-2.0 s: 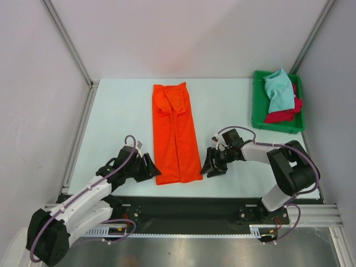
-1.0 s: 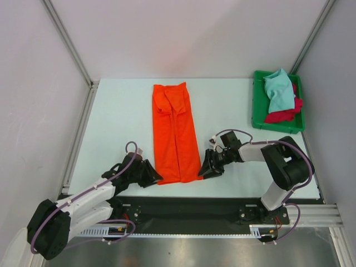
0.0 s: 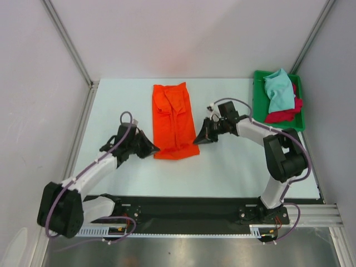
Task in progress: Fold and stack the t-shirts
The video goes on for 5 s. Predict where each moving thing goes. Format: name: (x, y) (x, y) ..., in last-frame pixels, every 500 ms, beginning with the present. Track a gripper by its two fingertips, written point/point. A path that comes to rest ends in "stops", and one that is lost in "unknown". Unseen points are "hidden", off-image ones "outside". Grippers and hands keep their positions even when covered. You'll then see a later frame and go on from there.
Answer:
robot's left gripper: (159, 150)/(159, 150) (153, 127)/(153, 127) (156, 121)/(156, 121) (153, 120)/(155, 118) (144, 111)/(150, 109) (161, 124)/(164, 121) (162, 118)/(165, 116) (158, 113)/(161, 109) (170, 132)/(172, 128) (168, 135)/(171, 132) (162, 143)/(164, 140)
robot's right gripper: (194, 143)/(194, 143) (191, 120)/(191, 120) (193, 119)/(193, 119) (190, 113)/(192, 115) (201, 103)/(205, 108) (177, 117)/(178, 118) (187, 113)/(188, 114) (199, 108)/(200, 109) (178, 125)/(179, 127) (195, 134)/(197, 136) (172, 139)/(174, 141)

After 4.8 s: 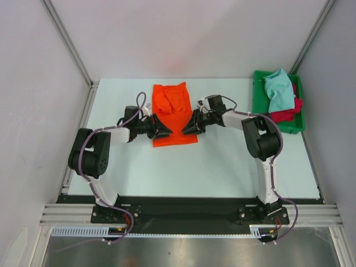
robot's left gripper: (169, 135)/(172, 132) (161, 144)/(164, 141) (160, 137)/(163, 134) (163, 129)/(165, 125) (160, 119)/(162, 116) (159, 115)/(162, 113) (163, 140)/(165, 138) (158, 146)/(160, 144) (157, 148)/(159, 146) (149, 152)/(155, 147) (151, 154)/(153, 147)
robot's right gripper: (182, 132)/(184, 134) (180, 141)/(182, 143) (189, 133)/(190, 135) (180, 118)/(181, 120) (196, 110)/(197, 113) (197, 111)/(199, 113) (170, 137)/(170, 137) (171, 143)/(171, 143) (189, 146)/(190, 146) (200, 142)/(205, 146) (198, 138)/(202, 143)

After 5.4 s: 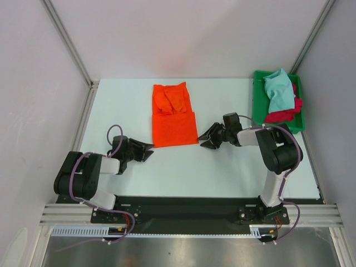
orange t-shirt: (173, 116) (173, 116) (173, 116) (173, 116) (173, 116) (173, 116) (173, 116) (173, 116) (173, 116) (174, 116) (174, 126)
robot's left gripper: (152, 151)/(154, 145) (153, 147)/(154, 144) (154, 146)/(154, 144) (154, 145)/(154, 145) (155, 144)/(155, 144) (155, 144)/(155, 144) (156, 144)/(156, 144) (156, 145)/(156, 145) (157, 145)/(157, 145) (156, 146)/(156, 146) (153, 156)/(153, 156)
robot's right gripper: (197, 139)/(201, 145) (196, 139)/(199, 144) (195, 139)/(197, 144) (197, 139)/(198, 141) (196, 140)/(198, 144) (196, 136)/(197, 141) (197, 139)/(199, 144) (196, 137)/(198, 144) (197, 138)/(198, 142) (199, 141)/(199, 141) (200, 154)/(200, 154)

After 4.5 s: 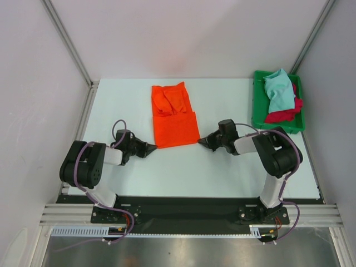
orange t-shirt: (174, 116) (174, 127) (175, 138) (175, 141) (175, 136) (176, 131) (176, 130) stops
robot's left gripper: (156, 146)/(156, 146) (153, 156)/(153, 156) (148, 166)/(148, 166) (146, 171)/(146, 171) (150, 136)/(150, 136) (153, 117)/(153, 117) (156, 114)/(156, 114) (152, 110)/(154, 107) (155, 109)/(158, 107) (168, 119)/(168, 118) (162, 110)/(162, 109)
robot's right gripper: (199, 141)/(199, 141) (200, 155)/(200, 155) (200, 167)/(200, 167) (201, 165)/(201, 165) (195, 130)/(195, 130) (195, 116)/(195, 116) (195, 113)/(195, 113) (198, 103)/(200, 106) (198, 111)/(200, 113) (178, 118)/(179, 118) (187, 110)/(187, 111)

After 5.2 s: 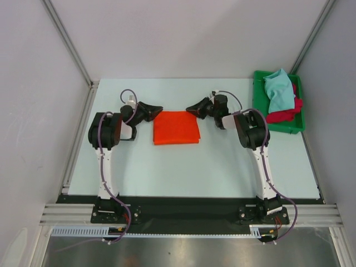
robot's left gripper: (162, 108)/(162, 107) (160, 108)/(161, 106) (146, 103)/(150, 99) (138, 154)/(147, 145) (130, 151)/(137, 139) (128, 150)/(136, 137) (121, 150)/(129, 138) (120, 145)/(128, 132) (125, 142)/(132, 128) (144, 138)/(151, 125) (156, 139)/(162, 127)
robot's right gripper: (187, 109)/(188, 110) (192, 106)/(192, 108) (211, 103)/(215, 107) (184, 132)/(194, 128) (175, 173)/(180, 154) (168, 166)/(165, 149) (160, 156)/(157, 141) (157, 147)/(155, 136) (159, 144)/(159, 142) (165, 141)/(165, 141) (169, 137)/(169, 137)

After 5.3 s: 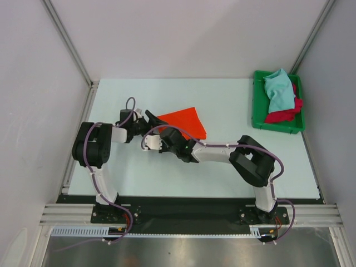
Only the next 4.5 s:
orange t-shirt: (180, 126) (179, 127) (170, 122) (149, 118) (150, 117) (139, 112) (120, 102) (118, 98) (117, 95) (116, 95)
robot's left gripper: (163, 136)/(168, 124) (165, 131)/(167, 127) (159, 120)/(159, 120) (133, 117)/(134, 117) (137, 117)/(143, 114) (127, 115)/(127, 115) (103, 99)/(103, 99) (101, 94)/(101, 94) (98, 91)/(98, 91) (91, 91)/(101, 89)
robot's right gripper: (169, 137)/(169, 137) (169, 135)/(169, 135) (186, 142)/(198, 125) (205, 156)/(218, 140) (202, 153)/(215, 137) (200, 154)/(213, 139) (199, 153)/(212, 138) (196, 150)/(209, 135) (194, 148)/(208, 134) (194, 148)/(208, 135)

